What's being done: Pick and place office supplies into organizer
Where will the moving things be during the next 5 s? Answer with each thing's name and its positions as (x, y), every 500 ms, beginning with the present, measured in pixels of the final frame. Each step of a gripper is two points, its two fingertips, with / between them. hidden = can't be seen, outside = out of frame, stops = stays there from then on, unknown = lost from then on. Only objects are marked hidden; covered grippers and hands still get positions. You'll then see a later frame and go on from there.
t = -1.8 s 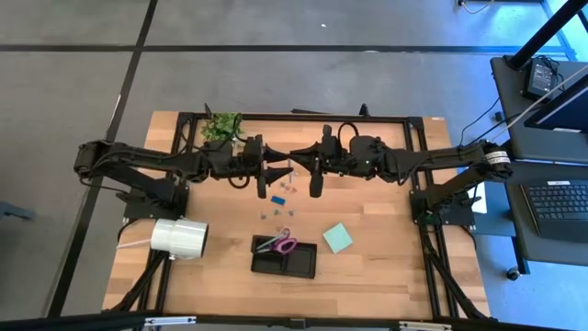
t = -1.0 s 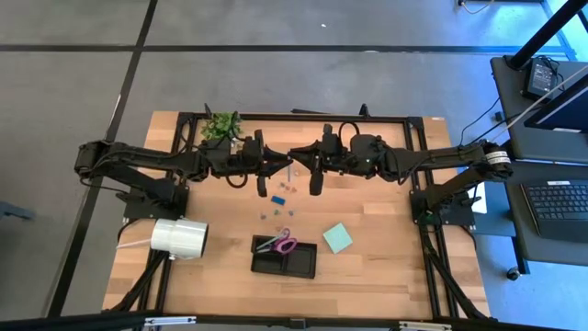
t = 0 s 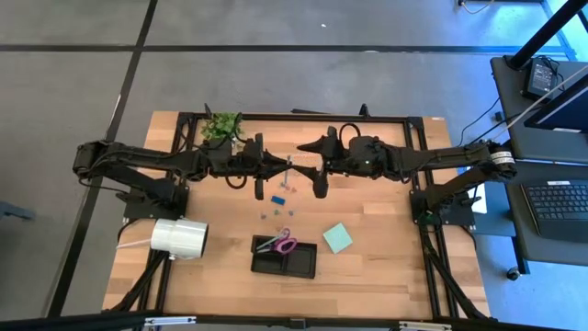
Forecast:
lavender pen: (287, 170) (276, 206) (272, 234) (271, 237) (270, 241) (269, 242) (268, 242) (270, 242) stops
robot's left gripper: (292, 165)/(292, 165) (281, 207)/(281, 207) (282, 230)/(282, 230) (285, 238)/(285, 238) (284, 237)/(284, 237) (281, 238)/(281, 238) (280, 238)/(280, 239) (281, 237)/(280, 239) (280, 235)/(279, 239) (277, 203)/(275, 208) (277, 173)/(277, 178)
robot's right gripper: (292, 167)/(297, 149) (304, 176)/(311, 160) (304, 176)/(312, 161) (305, 182)/(312, 166) (305, 183)/(312, 167) (305, 183)/(312, 167) (305, 183)/(312, 167) (305, 183)/(312, 167) (306, 183)/(313, 168) (316, 177)/(327, 165) (317, 179)/(324, 163)

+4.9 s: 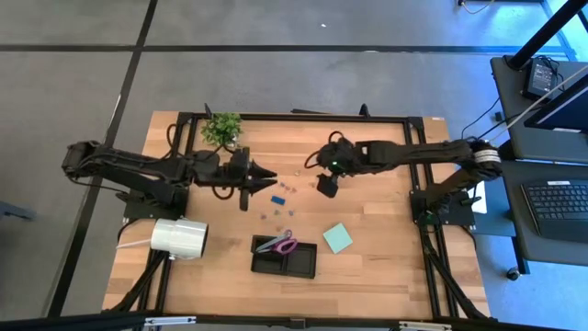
pink binder clip: (312, 185) hidden hidden hidden hidden hidden hidden hidden hidden (292, 208) (292, 208)
robot's right gripper: (317, 177)/(325, 161) (315, 188)/(319, 172) (312, 193)/(315, 180) (314, 192)/(315, 185) (314, 189)/(315, 188) (313, 189)/(314, 186) (308, 187)/(308, 185) (308, 187)/(308, 185) (309, 186)/(309, 185) (305, 192)/(305, 190) (295, 209)/(294, 199)

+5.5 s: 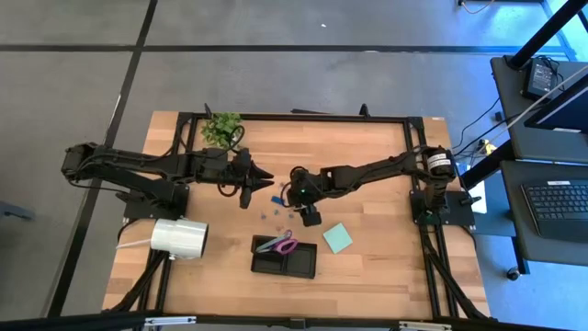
pink binder clip: (292, 208) hidden hidden hidden hidden hidden hidden (261, 231) (261, 246) hidden (264, 267)
robot's left gripper: (274, 178)/(274, 182) (274, 178)/(274, 182) (274, 178)/(274, 182) (274, 178)/(274, 182) (274, 178)/(274, 182) (274, 178)/(274, 182) (272, 183)/(272, 187) (240, 206)/(240, 210) (235, 213)/(234, 217) stops
robot's right gripper: (294, 211)/(291, 197) (294, 213)/(291, 201) (295, 214)/(292, 205) (295, 213)/(294, 207) (296, 212)/(295, 209) (299, 196)/(299, 192) (284, 182)/(284, 178) (269, 217)/(269, 213) (262, 252)/(263, 248) (263, 271)/(264, 267) (264, 271)/(264, 268)

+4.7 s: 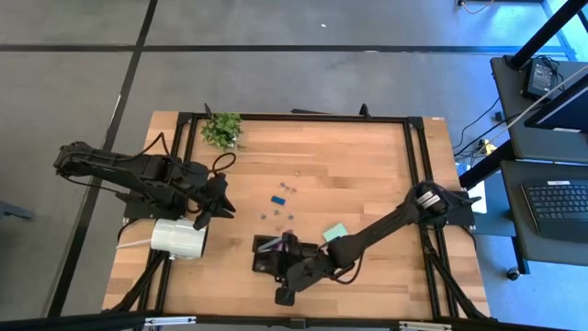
pink binder clip: hidden (264, 267) hidden hidden hidden hidden hidden hidden hidden (280, 267) (280, 267)
robot's right gripper: (263, 271)/(264, 268) (265, 269)/(265, 266) (294, 277)/(295, 274) (282, 274)/(284, 271) (282, 262)/(283, 259) (281, 262)/(283, 257) (281, 262)/(283, 257) (280, 264)/(284, 255) (291, 279)/(293, 268) (336, 264)/(339, 253) (341, 232)/(341, 221)

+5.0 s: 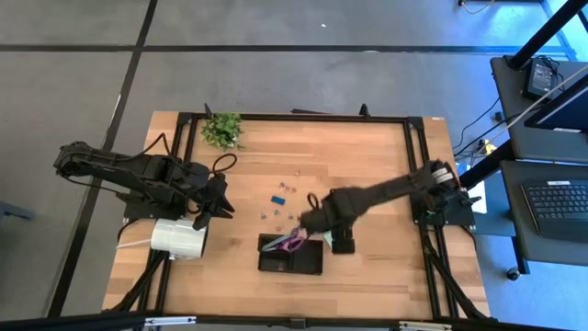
robot's left gripper: (234, 213)/(232, 217) (239, 196)/(239, 201) (239, 190)/(240, 195) stops

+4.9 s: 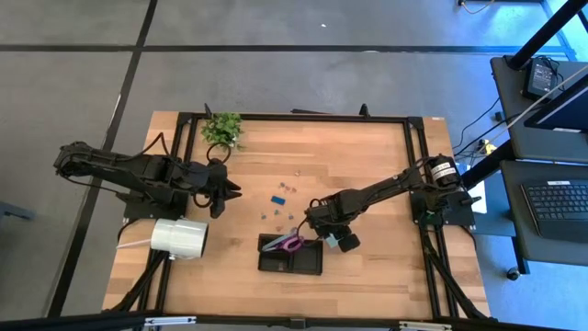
mint sticky note pad: (334, 233) (337, 236) (337, 236) (337, 236) (337, 236) (337, 236) (338, 237) (339, 238) (340, 240) stops

